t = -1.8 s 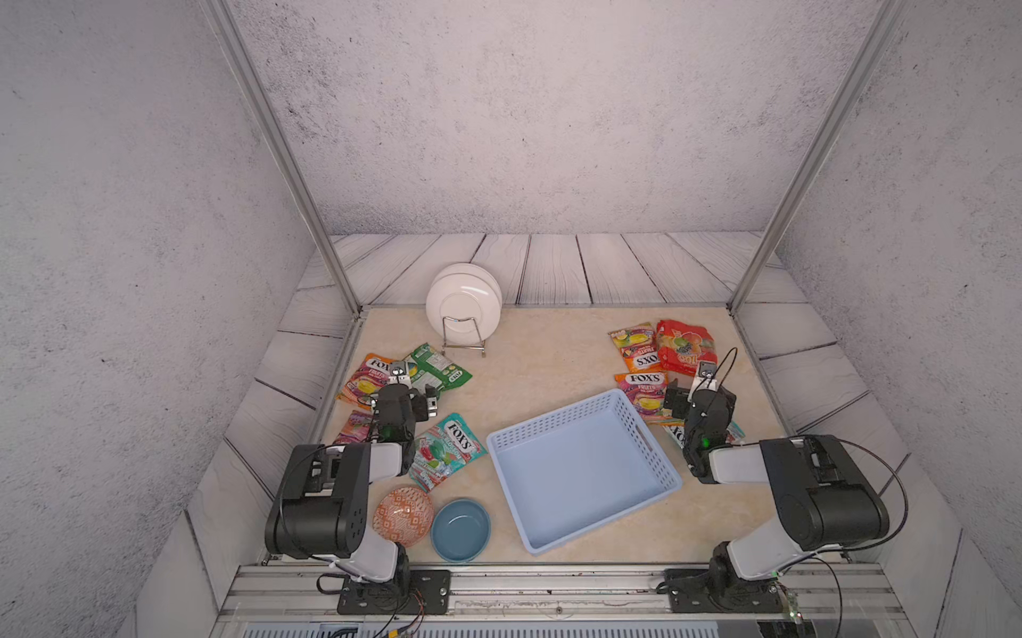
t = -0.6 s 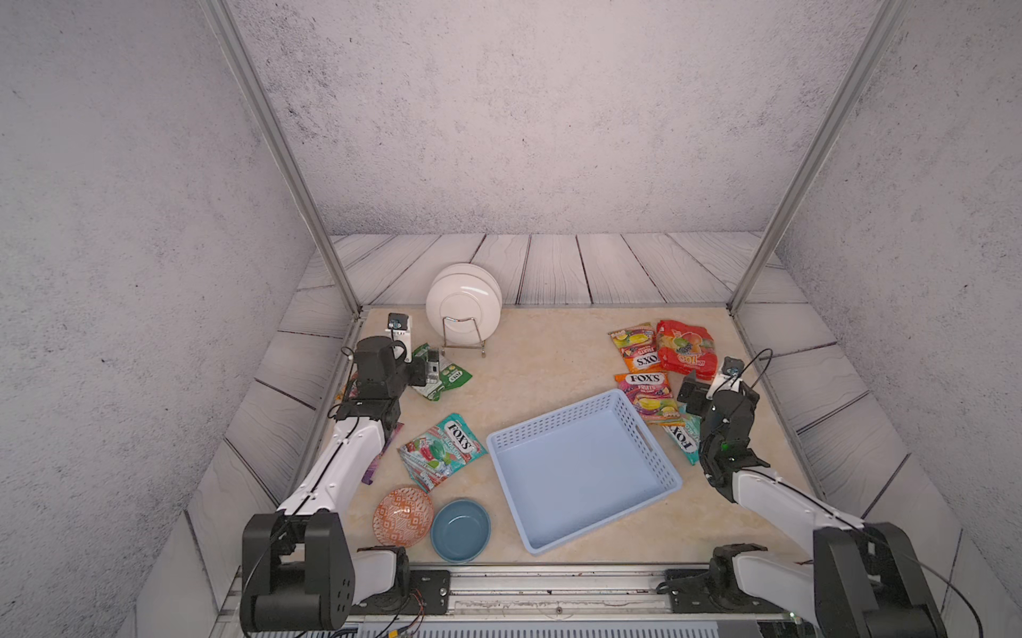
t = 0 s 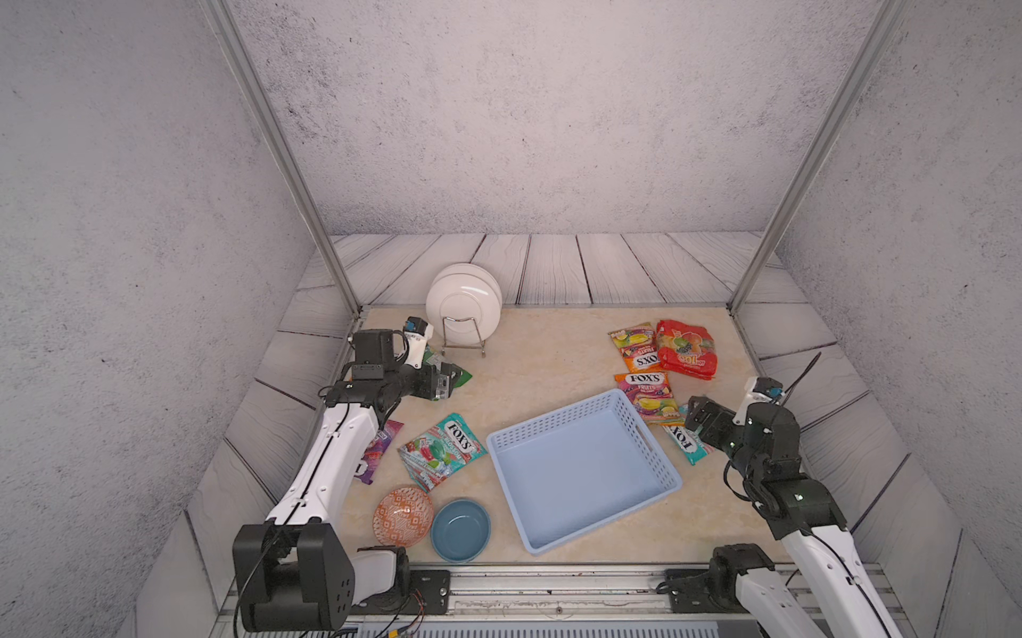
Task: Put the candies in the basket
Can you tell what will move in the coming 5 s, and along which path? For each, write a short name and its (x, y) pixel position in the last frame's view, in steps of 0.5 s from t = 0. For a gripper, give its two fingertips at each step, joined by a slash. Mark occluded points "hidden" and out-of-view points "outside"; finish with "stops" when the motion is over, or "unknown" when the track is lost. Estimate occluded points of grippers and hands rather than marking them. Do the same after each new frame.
light blue plastic basket: (583, 469) (583, 469) (583, 469) (577, 465) (571, 462) (566, 455) (564, 442) (567, 431) stops
robot's left gripper: (423, 365)/(460, 372) (442, 378)/(476, 384) (464, 394)/(495, 403) (484, 410)/(514, 420) (501, 419)/(527, 430) (512, 425)/(535, 435) (513, 428)/(537, 437) (513, 429)/(538, 437) (508, 426)/(536, 435) (497, 419)/(526, 432) (463, 398)/(495, 415)
robot's right gripper: (691, 399)/(731, 419) (664, 452)/(699, 476) (649, 477)/(680, 501) (637, 476)/(667, 497) (633, 454)/(660, 477) (620, 417)/(645, 440) (603, 382)/(629, 402) (591, 364)/(616, 380) (590, 362)/(615, 376) (622, 369)/(656, 375) (655, 410)/(686, 410)

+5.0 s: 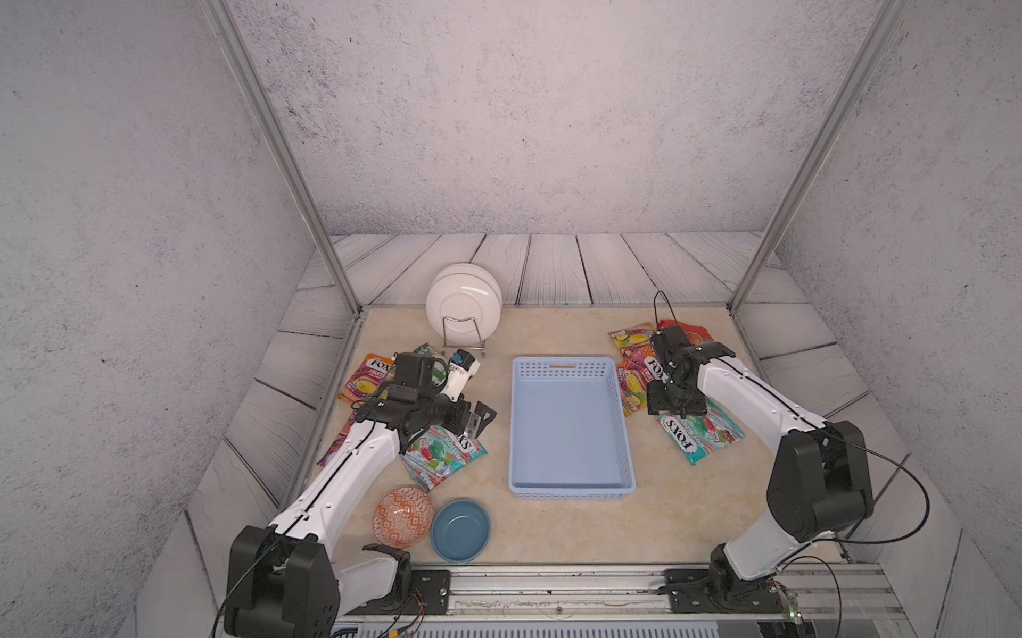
teal Fox's candy bag: (699, 427) (699, 427) (700, 427) (700, 427) (690, 420) (666, 397) (638, 377) (604, 362) (587, 368) (581, 378) (579, 376)
robot's left gripper: (463, 398)/(495, 415) (441, 390)/(475, 404) stops
robot's right gripper: (655, 410)/(686, 410) (662, 426)/(686, 424) (667, 435)/(685, 432) (677, 433)/(680, 432) (668, 419)/(671, 419) (659, 395)/(661, 395) (638, 366)/(641, 366) (607, 348)/(609, 350) (593, 365)/(594, 367) stops

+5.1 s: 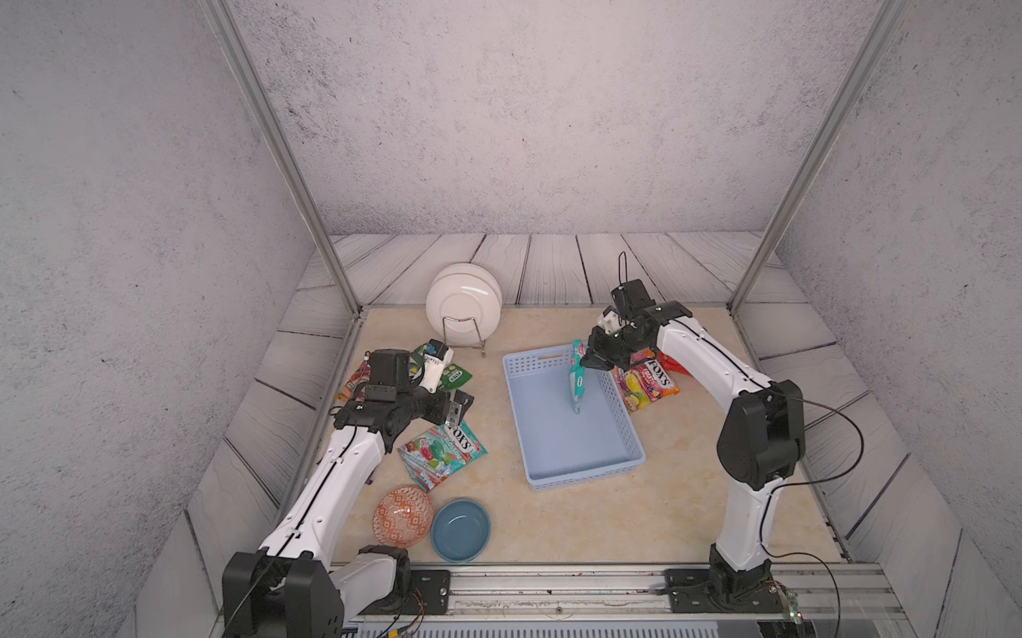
teal Fox's candy bag: (578, 375) (546, 397) stops
robot's left gripper: (436, 386)/(472, 399) (437, 386)/(472, 399) (437, 386)/(472, 399) (437, 386)/(472, 399) (438, 386)/(473, 399) (438, 386)/(473, 400) (439, 386)/(474, 400) (455, 392)/(487, 406) (460, 396)/(491, 409) (457, 396)/(489, 409) (452, 395)/(485, 409)
robot's right gripper: (579, 364)/(580, 365) (549, 363)/(560, 366) (584, 373)/(603, 372) (606, 392)/(622, 390) (617, 402)/(620, 402) (614, 409)/(627, 409) (596, 394)/(616, 393) (557, 417)/(575, 416) (541, 431)/(555, 431) (531, 422)/(544, 423) (540, 422)/(555, 423)

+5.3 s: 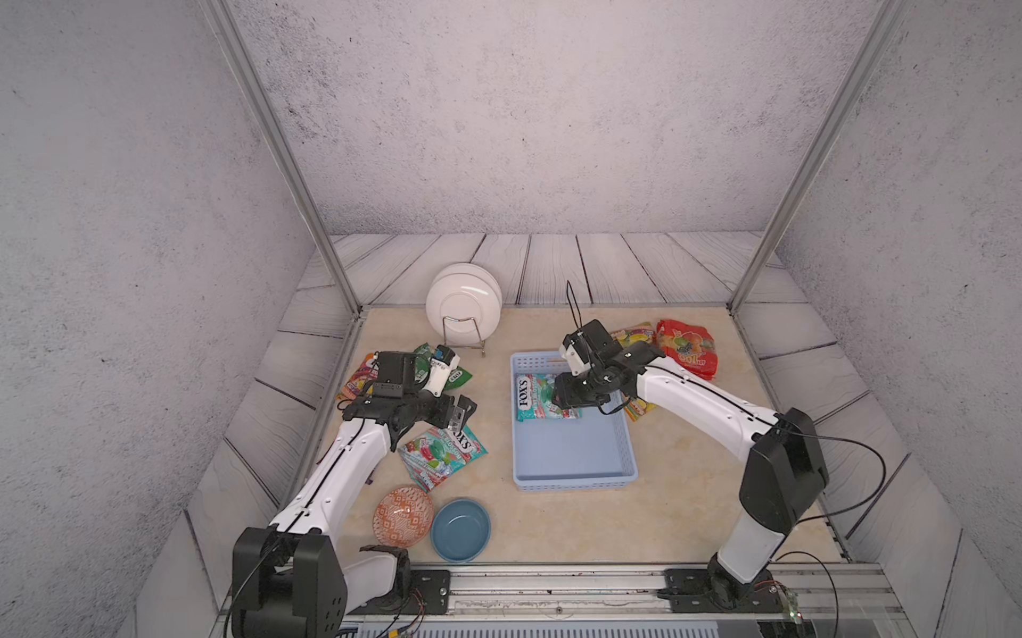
teal Fox's candy bag: (442, 450) (442, 450) (442, 450) (442, 450) (442, 450) (442, 450) (442, 450) (442, 448) (444, 422) (468, 390) (508, 382)
robot's left gripper: (441, 393)/(475, 407) (424, 394)/(460, 407) (415, 388)/(451, 401) (409, 398)/(443, 413) (415, 415)/(439, 429) (419, 426)/(439, 438) (428, 434)/(436, 439) (429, 432)/(429, 432) (434, 401)/(434, 401) (459, 374)/(460, 375) (501, 362)/(501, 363)
robot's right gripper: (552, 401)/(570, 400) (592, 401)/(624, 390) (627, 412)/(667, 394) (641, 406)/(686, 387) (647, 404)/(694, 384) (648, 402)/(695, 383) (648, 401)/(696, 381) (649, 399)/(697, 380) (654, 397)/(703, 379) (658, 396)/(708, 378) (661, 395)/(712, 379)

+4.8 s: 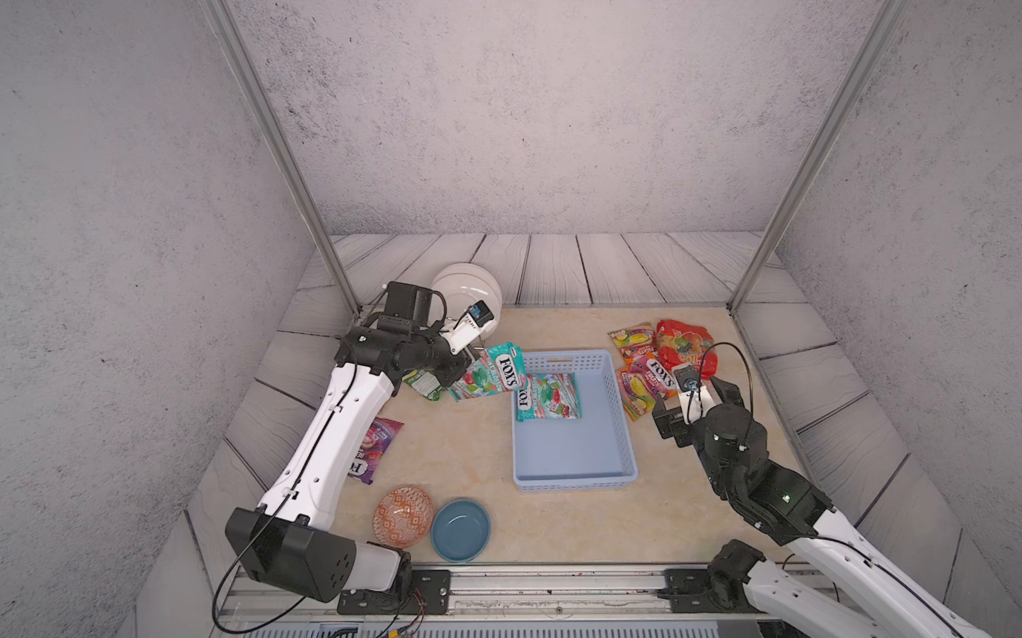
teal Fox's candy bag: (487, 372) (540, 399) (564, 429) (567, 458) (560, 458) stops
robot's left gripper: (477, 356)/(478, 357) (533, 382)/(534, 382) (561, 411)/(561, 412) (566, 442)/(566, 443) (560, 448)/(561, 449) (550, 420)/(567, 452) (519, 392)/(542, 421) (477, 372)/(507, 396) (444, 368)/(478, 386) (434, 364)/(470, 378) (431, 363)/(468, 376)
robot's right gripper: (660, 395)/(710, 378) (662, 396)/(713, 379) (661, 395)/(712, 379) (661, 395)/(711, 378) (661, 395)/(711, 379) (657, 397)/(706, 379) (643, 406)/(688, 384) (622, 417)/(660, 392) (591, 422)/(619, 409) (580, 447)/(602, 441) (572, 458)/(590, 454)

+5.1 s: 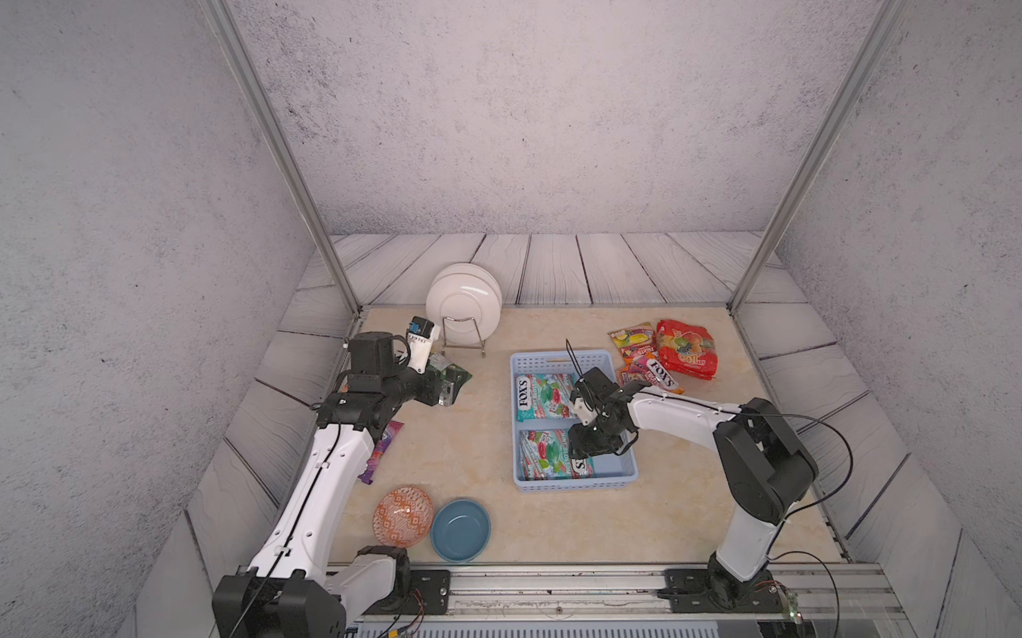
green candy bag: (433, 372) (433, 372) (433, 372) (433, 372) (433, 372) (433, 372) (433, 372) (433, 372) (432, 372) (427, 370) (418, 354)
robot's left gripper: (428, 362)/(466, 374) (423, 361)/(461, 368) (413, 361)/(452, 363) (401, 368)/(438, 358) (391, 376)/(424, 358) (390, 387)/(419, 365) (396, 393)/(419, 371) (407, 388)/(424, 369) (414, 386)/(420, 377) (412, 376)/(414, 374) (407, 353)/(410, 351)
robot's right gripper: (569, 457)/(588, 453) (568, 458)/(585, 454) (586, 441)/(607, 434) (615, 419)/(649, 404) (638, 417)/(679, 398) (649, 410)/(694, 392) (656, 405)/(705, 389) stops

